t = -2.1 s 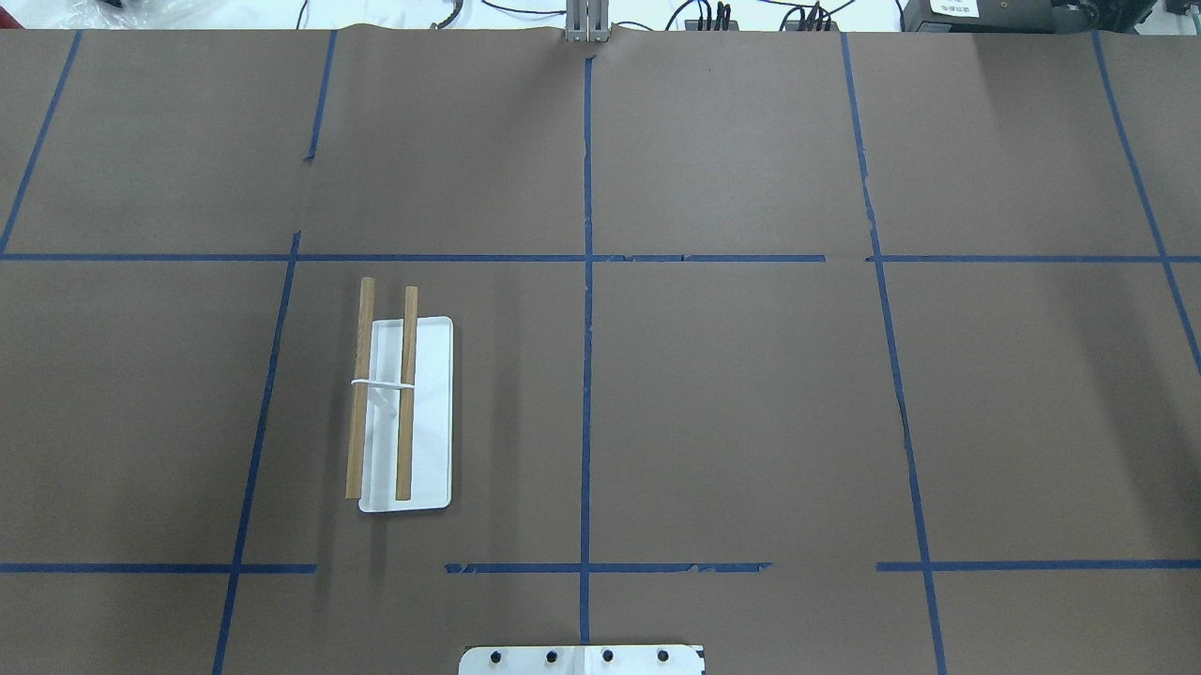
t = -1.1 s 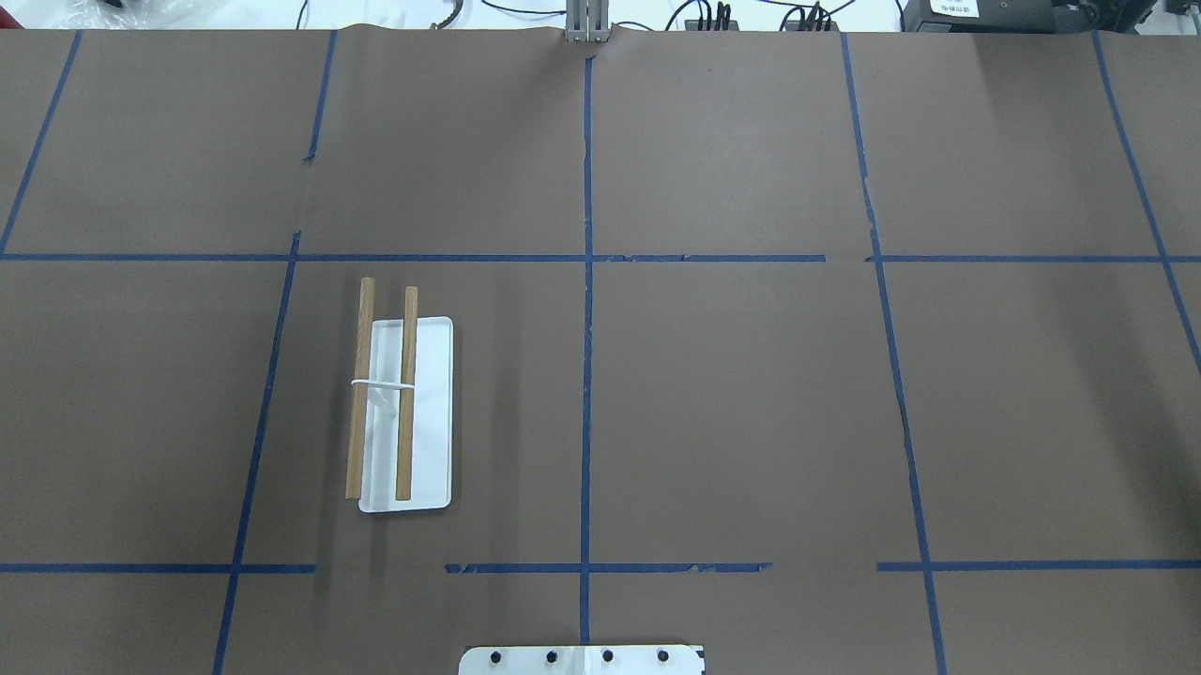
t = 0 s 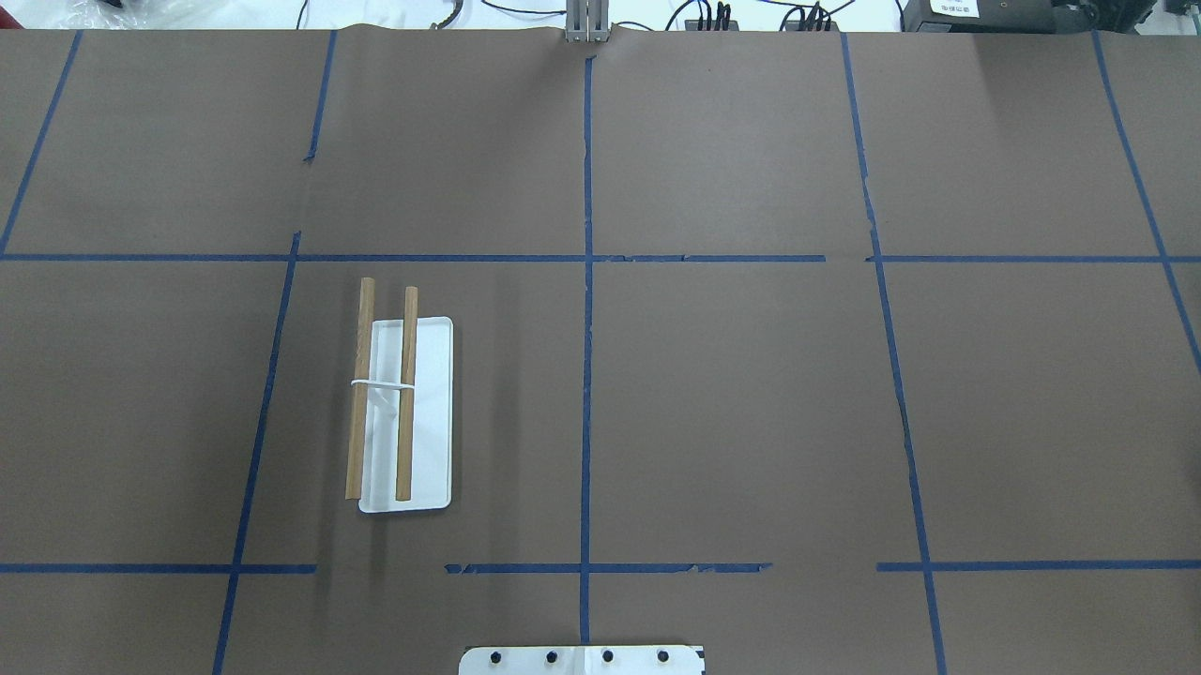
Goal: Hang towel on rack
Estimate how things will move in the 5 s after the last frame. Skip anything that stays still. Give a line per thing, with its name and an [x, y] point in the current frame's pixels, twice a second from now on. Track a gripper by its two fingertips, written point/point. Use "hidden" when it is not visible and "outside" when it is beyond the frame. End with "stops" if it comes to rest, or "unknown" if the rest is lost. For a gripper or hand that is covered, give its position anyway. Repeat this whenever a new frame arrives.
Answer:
purple towel: hidden hidden hidden hidden hidden [1170, 341] [1025, 179] [841, 231] [727, 287] [668, 308] [635, 321]
robot's left gripper: outside outside outside outside outside outside outside [95, 75]/[160, 83] [286, 131]/[353, 104] [468, 194]/[518, 154] [553, 251]/[592, 214]
robot's right gripper: outside outside outside outside outside outside [1131, 103]/[1132, 102] [886, 149]/[888, 148] [749, 213]/[751, 211] [683, 256]/[685, 254] [652, 255]/[654, 253]

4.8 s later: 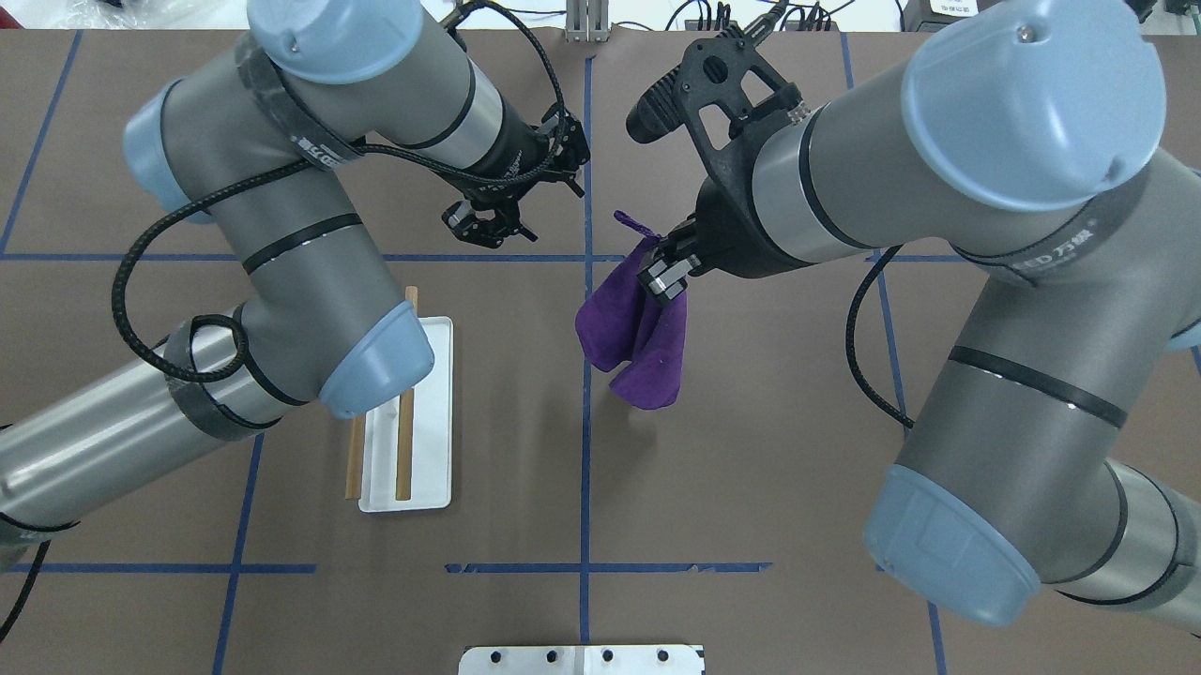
purple towel: [634, 324] [636, 316] [636, 318] [636, 319] [636, 320] [626, 334] [560, 352] [463, 352] [369, 347] [380, 345] [392, 343]
robot's left gripper: [528, 231]/[574, 189] [571, 282]/[608, 247] [586, 298]/[621, 265] [592, 291]/[615, 269] [600, 279]/[601, 278] [587, 285]/[588, 284] [513, 303]/[514, 303] [399, 328]/[399, 327] [272, 324]/[273, 324] [242, 314]/[259, 317] [108, 219]/[182, 246]
robot's right gripper: [658, 258]/[659, 256] [649, 253]/[651, 251] [643, 257]/[644, 255] [640, 259]/[641, 258] [639, 259]/[641, 257] [630, 279]/[644, 267] [692, 302]/[756, 254] [851, 275]/[911, 217] [1045, 258]/[1095, 195] [1142, 261]/[1192, 199] outside

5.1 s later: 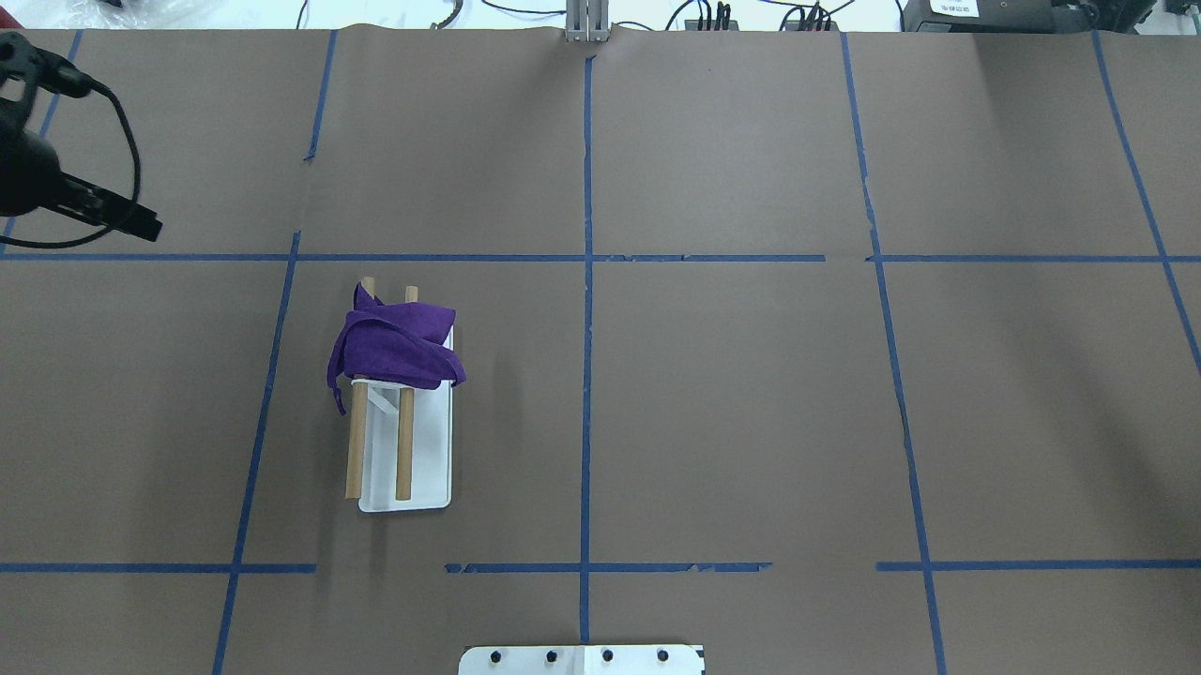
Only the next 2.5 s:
robot's left gripper: [75, 208]/[153, 235] outside outside outside outside outside

